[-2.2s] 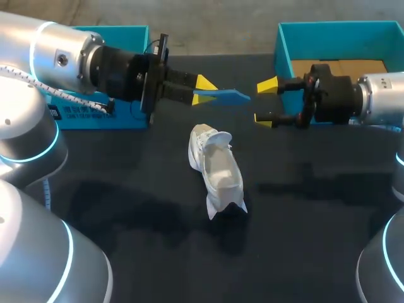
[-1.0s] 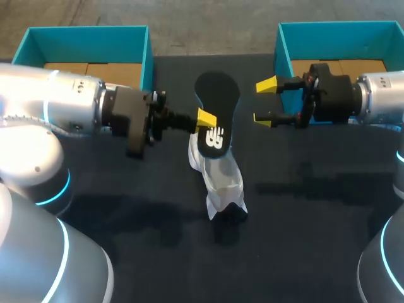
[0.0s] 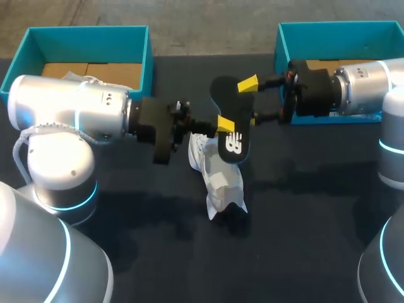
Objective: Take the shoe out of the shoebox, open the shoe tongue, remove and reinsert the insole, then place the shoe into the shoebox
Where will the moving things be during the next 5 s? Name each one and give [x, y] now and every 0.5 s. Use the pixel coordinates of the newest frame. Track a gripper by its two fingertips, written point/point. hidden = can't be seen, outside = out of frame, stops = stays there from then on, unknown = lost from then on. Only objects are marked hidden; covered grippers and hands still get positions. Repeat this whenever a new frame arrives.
black and blue insole: [232, 119] [234, 114] [236, 112] [235, 116] [233, 125] [230, 133] [226, 137] [223, 136] stops
robot's left gripper: [234, 128]/[233, 129] [235, 130]/[235, 131] [237, 129]/[236, 132] [230, 121]/[220, 142] [213, 111]/[194, 140] [206, 96]/[178, 125] [212, 80]/[178, 105] [224, 70]/[184, 85] [230, 70]/[187, 75] [238, 68]/[195, 69] [243, 63]/[200, 66]
robot's right gripper: [238, 90]/[237, 115] [237, 100]/[237, 108] [237, 104]/[237, 106] [237, 109]/[237, 110] [234, 118]/[234, 119] [232, 126]/[232, 128] [226, 129]/[226, 131] [224, 128]/[224, 129] stops

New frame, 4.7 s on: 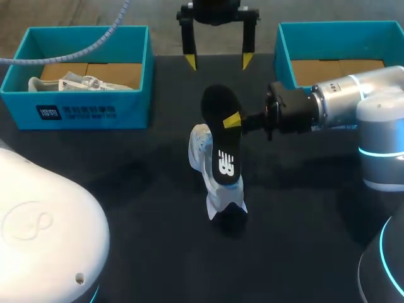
black and blue insole: [223, 134] [225, 133] [229, 131] [233, 129] [237, 127] [242, 123] [243, 120] [238, 118] [231, 122] [228, 123] [226, 124]
robot's left gripper: [241, 66]/[198, 67] [242, 64]/[199, 69] [237, 63]/[196, 75] [232, 58]/[197, 78] [226, 64]/[200, 89] [220, 72]/[203, 99] [211, 82]/[205, 109] [215, 88]/[214, 115] [222, 84]/[224, 112] [225, 90]/[226, 105] [227, 94]/[228, 102]
robot's right gripper: [224, 126]/[224, 127] [225, 125]/[226, 126] [231, 123]/[231, 124] [235, 121]/[235, 123] [238, 119]/[238, 120] [244, 115]/[244, 116] [245, 111]/[245, 112] [239, 109]/[239, 110] [232, 113]/[232, 115] [227, 116]/[227, 117] [226, 116]/[227, 117]

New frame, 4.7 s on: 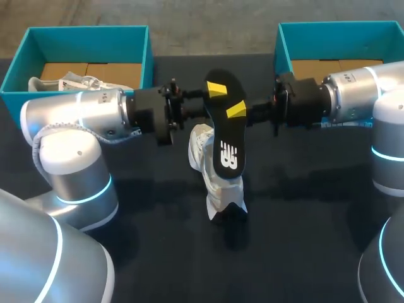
black and blue insole: [227, 122] [226, 124] [225, 126] [223, 128] [219, 133] [215, 138] [212, 142] [211, 142] [211, 141] [210, 141] [209, 144]
robot's left gripper: [226, 91]/[227, 103] [228, 94]/[228, 103] [229, 98]/[229, 102] [229, 104]/[229, 106] [225, 111]/[225, 113] [222, 120]/[223, 123] [219, 126]/[219, 128] [219, 126]/[219, 129] [219, 126]/[219, 129] [219, 126]/[219, 129] [217, 134]/[217, 137]
robot's right gripper: [227, 116]/[227, 117] [226, 115]/[226, 116] [224, 115]/[224, 116] [228, 108]/[228, 120] [245, 101]/[248, 131] [256, 108]/[261, 131] [255, 120]/[261, 129] [253, 118]/[260, 127] [253, 118]/[260, 127] [253, 118]/[261, 127] [256, 136]/[265, 132]

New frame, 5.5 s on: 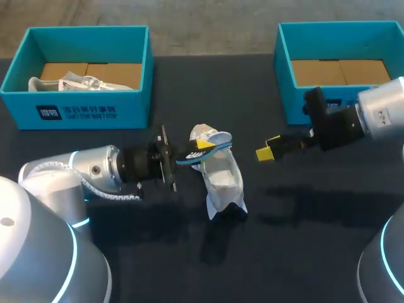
black and blue insole: [206, 153] [206, 158] [205, 162] [211, 160] [211, 161] [207, 163] [204, 165] [204, 165] [205, 163] [208, 162] [214, 162]
robot's left gripper: [216, 147]/[216, 150] [216, 155]/[217, 158] [215, 159]/[215, 162] [221, 157]/[221, 159] [222, 159]/[223, 161] [214, 162]/[214, 165] [212, 165]/[212, 167] [211, 165]/[211, 167] [214, 162]/[215, 164] [217, 161]/[218, 163] [223, 161]/[223, 163]
robot's right gripper: [258, 157]/[267, 147] [258, 172]/[268, 163] [261, 177]/[272, 165] [265, 189]/[274, 170] [266, 193]/[274, 175] [262, 196]/[270, 178] [261, 199]/[269, 181] [259, 199]/[268, 181] [260, 199]/[269, 181] [262, 199]/[271, 181] [264, 200]/[273, 181]

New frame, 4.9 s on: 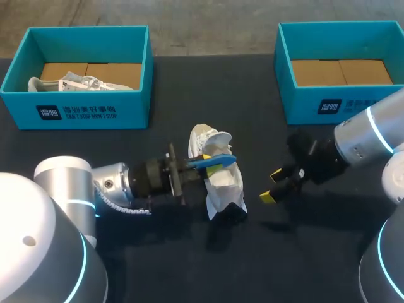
black and blue insole: [213, 162] [218, 163] [222, 165] [224, 169] [224, 172] [222, 173] [223, 175] [225, 178] [224, 178] stops
robot's left gripper: [221, 161]/[222, 164] [226, 161]/[227, 163] [231, 161]/[232, 163] [233, 164]/[234, 166] [230, 166]/[231, 168] [227, 168]/[228, 170] [226, 169]/[227, 170] [226, 163]/[229, 175] [228, 169]/[230, 176] [223, 170]/[223, 172] [222, 173]/[223, 175]
robot's right gripper: [263, 199]/[273, 181] [266, 199]/[275, 181] [266, 196]/[274, 176] [261, 190]/[269, 169] [259, 189]/[268, 169] stops

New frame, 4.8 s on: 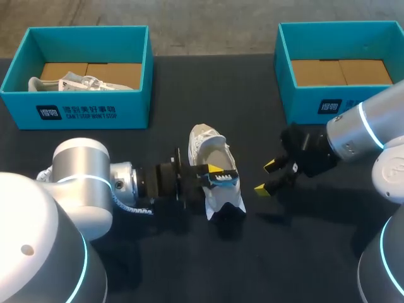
black and blue insole: [220, 177] [222, 177] [224, 177] [222, 175] [222, 173] [224, 175] [223, 174] [222, 172] [222, 170] stops
robot's right gripper: [258, 192]/[266, 172] [258, 192]/[267, 172] [258, 189]/[266, 168] [253, 180]/[259, 158] [247, 178]/[253, 155] [248, 177]/[254, 154] [250, 178]/[257, 155] [252, 179]/[258, 156] [253, 178]/[260, 155] [255, 180]/[260, 156] [258, 178]/[259, 155]

